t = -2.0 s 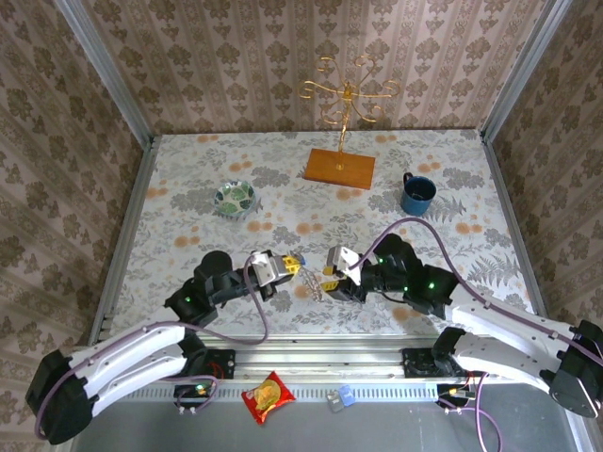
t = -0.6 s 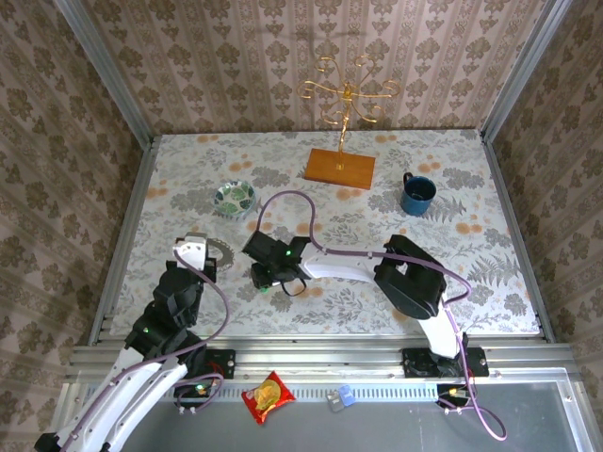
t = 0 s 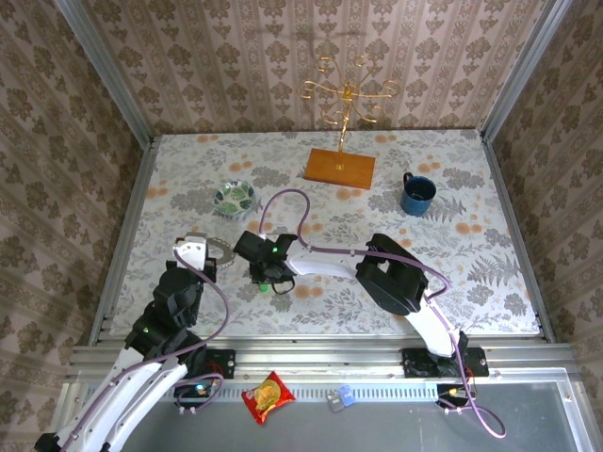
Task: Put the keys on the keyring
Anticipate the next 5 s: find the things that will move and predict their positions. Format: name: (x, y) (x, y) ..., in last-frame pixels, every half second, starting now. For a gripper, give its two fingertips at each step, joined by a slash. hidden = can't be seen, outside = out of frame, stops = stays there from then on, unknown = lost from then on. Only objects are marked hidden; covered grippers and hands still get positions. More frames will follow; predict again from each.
large metal keyring: (219, 253) (221, 253) (241, 256) (272, 271) (295, 289) (302, 290) (305, 290) (304, 289) (302, 287) (300, 284) (301, 282)
key with green tag: (264, 284) (263, 285) (287, 282) (307, 275) (311, 276) (308, 275) (305, 273) (304, 272) stops
robot's left gripper: (199, 238)/(199, 239) (201, 238)/(202, 239) (222, 241)/(223, 242) (263, 254)/(263, 254) (291, 270)/(292, 271) (299, 275)/(299, 276) (301, 272)/(301, 273) (300, 271)/(300, 272) (300, 273)/(300, 274) (298, 270)/(299, 270) (297, 266)/(297, 267)
robot's right gripper: (261, 275)/(272, 274) (266, 274)/(266, 274) (293, 274)/(294, 273) (319, 263)/(320, 263) (315, 274)/(315, 273) (307, 276)/(308, 276) (307, 272)/(307, 271) (306, 269)/(307, 268) (306, 272)/(306, 272) (304, 270)/(305, 269) (303, 267)/(304, 267)

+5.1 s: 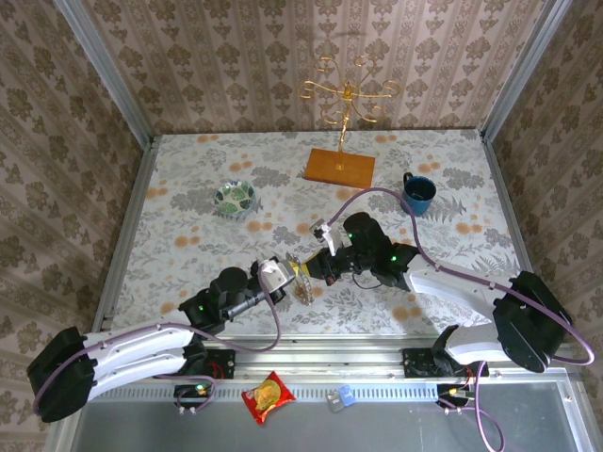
large metal keyring: (301, 282) (300, 281) (300, 281) (301, 281) (301, 280) (298, 279) (301, 280) (301, 283) (301, 287) (303, 292) (305, 297)
robot's left gripper: (296, 266)/(297, 266) (296, 262)/(296, 263) (295, 263)/(296, 264) (296, 264)/(296, 264) (296, 262)/(296, 262) (292, 260)/(293, 260) (295, 261)/(295, 262) (295, 263)/(296, 264) (297, 265)/(297, 266) (296, 265)/(298, 270) (299, 270)/(303, 277)
robot's right gripper: (303, 266)/(303, 266) (303, 268)/(304, 268) (305, 265)/(305, 264) (302, 264)/(303, 264) (302, 260)/(302, 259) (296, 261)/(296, 261) (305, 261)/(310, 257) (307, 264)/(310, 253) (300, 267)/(300, 265) (304, 272)/(304, 271) (305, 275)/(305, 275)

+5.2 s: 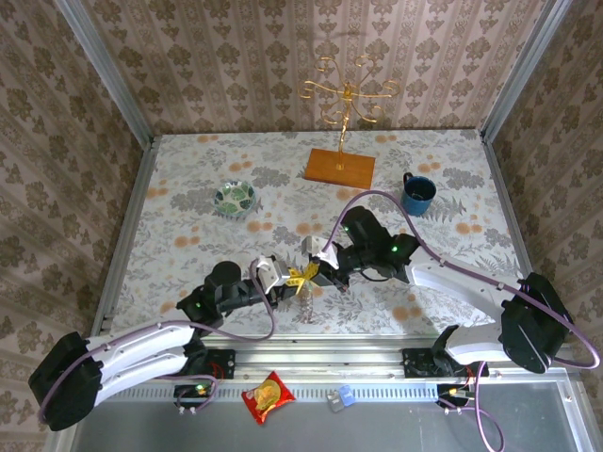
robot's right gripper: (305, 278)/(305, 277) (310, 281)/(311, 272) (311, 280)/(313, 269) (311, 275)/(311, 274) (312, 279)/(312, 278) (314, 282)/(316, 273) (308, 279)/(309, 270) (306, 276)/(306, 276) (310, 280)/(310, 279) (310, 280)/(310, 280) (316, 285)/(318, 275)

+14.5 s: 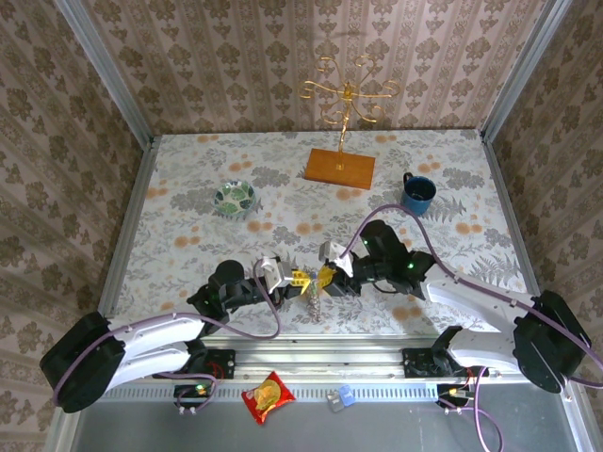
large metal keyring: (314, 298) (313, 296) (311, 298) (308, 298) (306, 299) (304, 299) (308, 296) (312, 293) (303, 288) (304, 285) (304, 282)
key with green tag: (318, 285) (314, 283) (313, 283) (314, 284) (316, 285) (316, 286) (314, 284) (312, 282) (310, 278) stops
robot's left gripper: (310, 278)/(310, 279) (311, 278)/(311, 278) (309, 273)/(312, 279) (313, 276)/(314, 281) (311, 282)/(311, 283) (310, 282)/(310, 283) (310, 278)/(311, 279) (309, 275)/(309, 275) (310, 268)/(310, 269) (309, 265)/(309, 266) (306, 259)/(307, 260)
robot's right gripper: (318, 285)/(319, 278) (313, 282)/(314, 275) (314, 280)/(314, 280) (313, 278)/(313, 277) (319, 282)/(319, 281) (318, 286)/(319, 276) (318, 279)/(318, 278) (316, 279)/(316, 278) (311, 275)/(311, 275) (316, 282)/(317, 274) (309, 286)/(311, 273)

